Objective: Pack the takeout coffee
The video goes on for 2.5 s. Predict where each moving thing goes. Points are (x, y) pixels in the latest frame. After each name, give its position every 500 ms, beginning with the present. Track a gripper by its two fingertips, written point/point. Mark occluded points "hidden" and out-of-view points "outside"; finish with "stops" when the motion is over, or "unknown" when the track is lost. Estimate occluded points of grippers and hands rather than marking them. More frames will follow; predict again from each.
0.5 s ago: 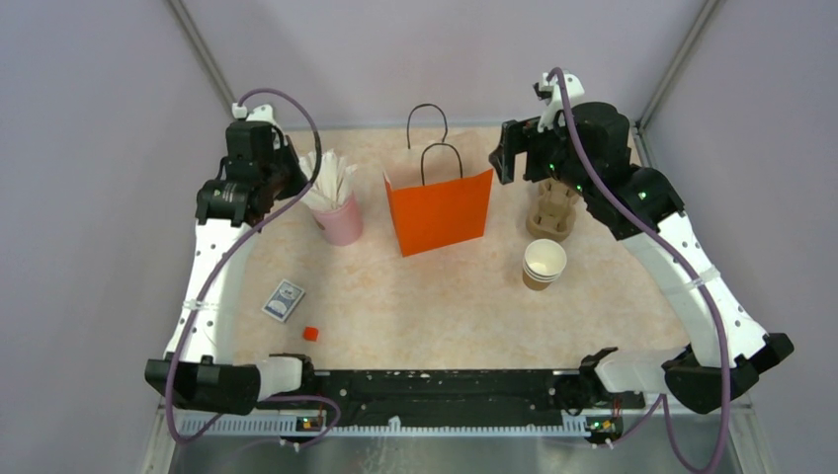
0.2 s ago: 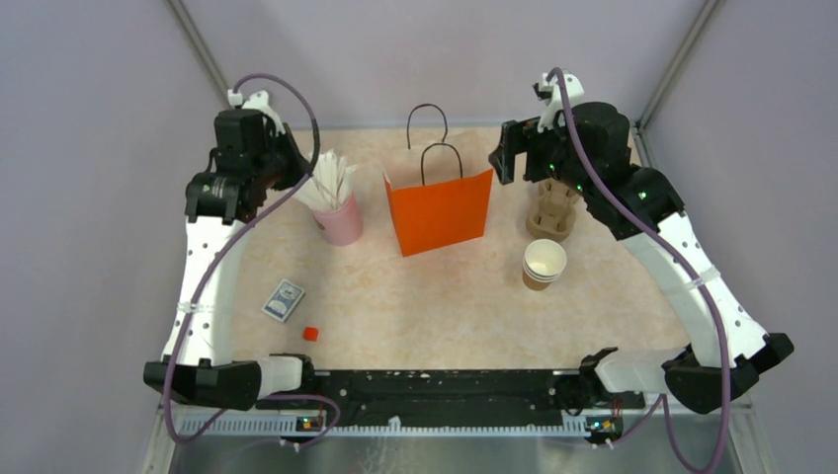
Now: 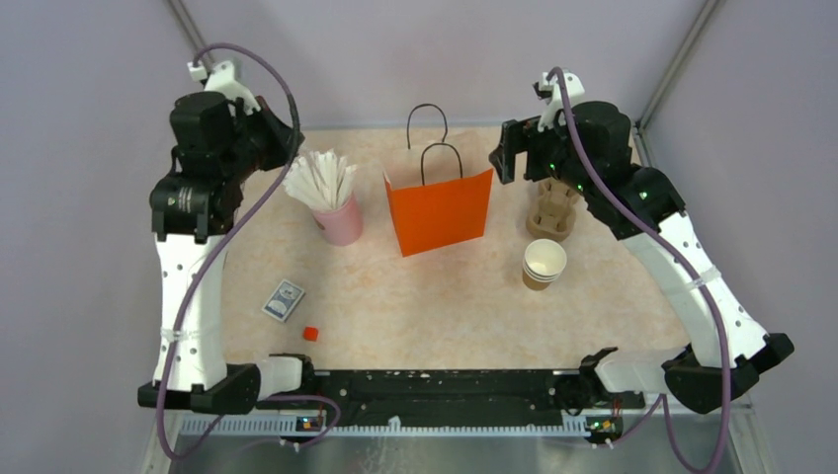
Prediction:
robot's left gripper: (300, 136)/(300, 136) (326, 98)/(326, 98) (366, 102)/(366, 102) (394, 136)/(419, 123) (332, 163)/(368, 162) (319, 193)/(357, 194)
robot's right gripper: (492, 155)/(532, 142) (494, 152)/(535, 140) (505, 148)/(547, 135) (501, 150)/(543, 138) (489, 160)/(531, 158) (521, 164)/(563, 170)

